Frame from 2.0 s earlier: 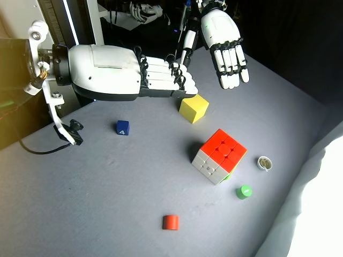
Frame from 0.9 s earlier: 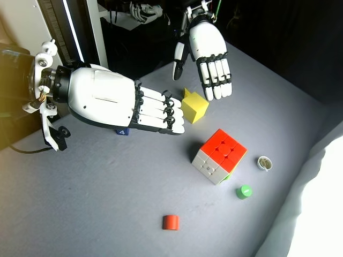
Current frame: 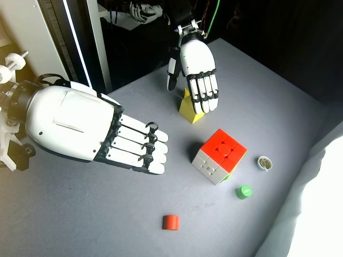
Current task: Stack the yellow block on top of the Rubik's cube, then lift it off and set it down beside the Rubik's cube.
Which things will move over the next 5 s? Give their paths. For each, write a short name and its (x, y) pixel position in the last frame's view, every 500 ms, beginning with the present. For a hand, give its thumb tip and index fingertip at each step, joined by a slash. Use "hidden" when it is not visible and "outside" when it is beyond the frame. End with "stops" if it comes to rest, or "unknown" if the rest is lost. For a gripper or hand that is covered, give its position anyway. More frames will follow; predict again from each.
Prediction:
yellow block: (194, 109) (194, 109) (194, 109) (193, 108) (193, 108) (193, 108) (209, 106) (224, 106) (228, 113) (227, 121) (221, 130)
left robot hand: (124, 111)/(167, 138) (127, 110)/(169, 135) (129, 109)/(171, 134) stops
right robot hand: (170, 90)/(199, 113) (174, 95)/(199, 119) (178, 100)/(201, 123) (184, 100)/(202, 125) (186, 99)/(199, 124) (189, 99)/(196, 123) (202, 97)/(212, 123) (215, 97)/(229, 124) (218, 104)/(236, 132) (216, 113)/(235, 142) (209, 121)/(229, 153)

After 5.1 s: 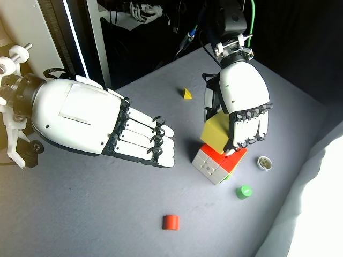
yellow block: (220, 132) (221, 137) (224, 141) (226, 142) (226, 143) (223, 148) stops
left robot hand: (130, 106)/(173, 133) (130, 106)/(173, 132) (130, 106)/(172, 132) (130, 105)/(172, 132) (130, 105)/(173, 132) (130, 105)/(173, 132) (131, 104)/(174, 132) (151, 104)/(193, 137) (165, 103)/(212, 140) (167, 103)/(231, 141) (199, 119)/(260, 144)
right robot hand: (208, 123)/(228, 155) (209, 128)/(230, 160) (211, 132)/(232, 164) (213, 134)/(235, 165) (213, 134)/(240, 171) (202, 144)/(249, 178) (198, 141)/(252, 177) (200, 134)/(263, 169) (204, 125)/(269, 157) (210, 114)/(267, 140) (177, 90)/(219, 125)

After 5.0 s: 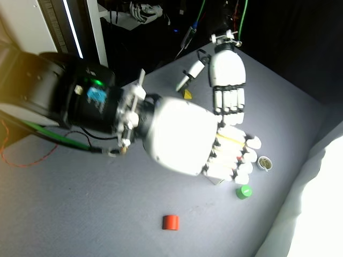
yellow block: (224, 148) (224, 148) (224, 148) (224, 148) (224, 148) (224, 148) (222, 145) (215, 138) (196, 127) (171, 113) (166, 121)
left robot hand: (199, 119)/(260, 144) (198, 134)/(259, 167) (207, 131)/(271, 162) (208, 128)/(270, 158) (209, 127)/(269, 156) (211, 125)/(268, 154) (209, 132)/(252, 150) (202, 128)/(239, 141) (181, 117)/(220, 128) (152, 106)/(193, 114) (149, 111)/(187, 122)
right robot hand: (177, 90)/(219, 125) (166, 67)/(195, 104) (161, 59)/(183, 96) (160, 58)/(182, 96) (160, 58)/(183, 96) (160, 58)/(183, 96) (159, 58)/(182, 96) (160, 59)/(184, 96) (162, 59)/(186, 95) (162, 58)/(186, 95) (168, 61)/(195, 96)

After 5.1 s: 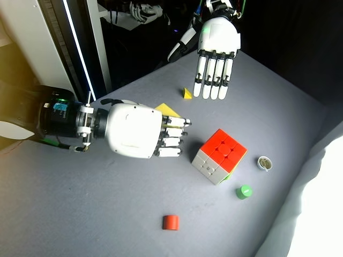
yellow block: (165, 122) (163, 127) (164, 132) (165, 129) (166, 134) stops
left robot hand: (148, 112)/(186, 124) (149, 119)/(183, 129) (153, 124)/(183, 134) (154, 123)/(183, 132) (156, 127)/(184, 138) (157, 128)/(185, 139) (159, 126)/(191, 139) (158, 114)/(199, 137) (149, 95)/(195, 133) (143, 97)/(195, 142) (138, 99)/(194, 149)
right robot hand: (169, 61)/(196, 96) (169, 61)/(196, 96) (173, 63)/(194, 97) (175, 65)/(189, 97) (176, 67)/(191, 98) (175, 66)/(189, 98) (175, 66)/(190, 98) (176, 67)/(190, 99) (176, 66)/(190, 98) (175, 66)/(189, 98) (174, 65)/(187, 97)

